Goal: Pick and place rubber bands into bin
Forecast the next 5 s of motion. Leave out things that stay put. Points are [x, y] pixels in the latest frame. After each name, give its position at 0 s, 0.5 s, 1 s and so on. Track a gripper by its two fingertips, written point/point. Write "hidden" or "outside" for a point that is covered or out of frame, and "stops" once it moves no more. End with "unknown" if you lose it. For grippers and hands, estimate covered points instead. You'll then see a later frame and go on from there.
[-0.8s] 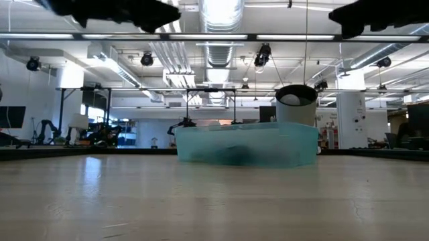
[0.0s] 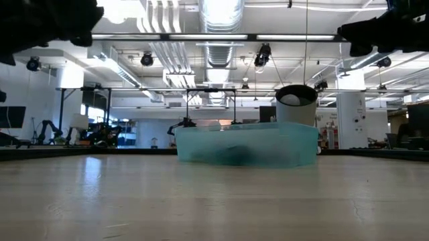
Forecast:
robot's left gripper: [116, 22]/[110, 17] [112, 41]/[103, 35] [112, 44]/[103, 37] [111, 41]/[102, 36] [107, 46]/[97, 41] [113, 61]/[106, 57] [112, 73]/[104, 70] [112, 83]/[105, 80] [118, 77]/[114, 75] [116, 76]/[113, 74] [114, 76]/[107, 73]
robot's right gripper: [340, 29]/[337, 31] [345, 35]/[341, 37] [343, 34]/[340, 36] [344, 44]/[341, 46] [346, 41]/[342, 43] [335, 57]/[333, 58] [339, 58]/[336, 60] [338, 64]/[335, 65] stops

